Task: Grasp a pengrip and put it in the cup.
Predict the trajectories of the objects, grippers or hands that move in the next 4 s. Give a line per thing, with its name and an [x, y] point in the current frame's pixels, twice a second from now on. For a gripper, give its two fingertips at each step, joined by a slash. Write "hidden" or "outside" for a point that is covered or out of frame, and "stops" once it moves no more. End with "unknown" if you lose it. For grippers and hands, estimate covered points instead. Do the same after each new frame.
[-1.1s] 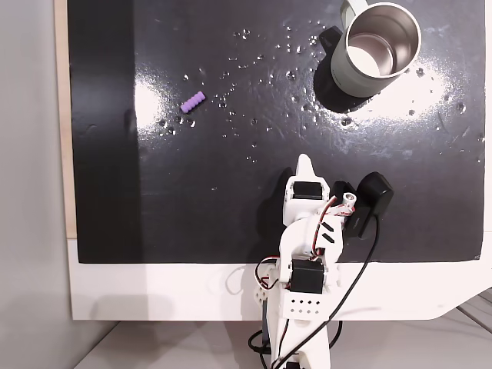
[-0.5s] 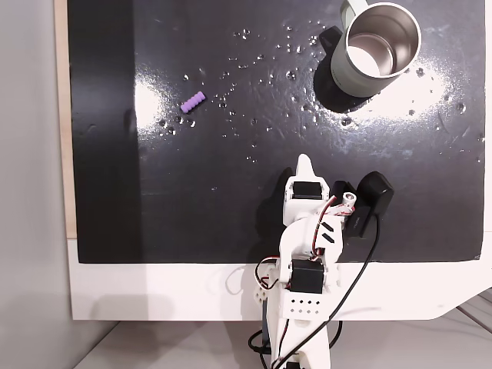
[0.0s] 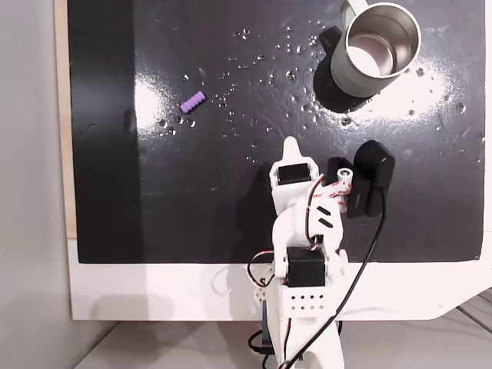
gripper: [291, 141]/[291, 141] [244, 97]/[244, 97] [217, 95]/[215, 90] [197, 105]/[189, 89] [195, 110]/[192, 103] [196, 96]/[196, 96] [302, 54]/[302, 54] [404, 55]/[404, 55] [386, 45]/[386, 44]

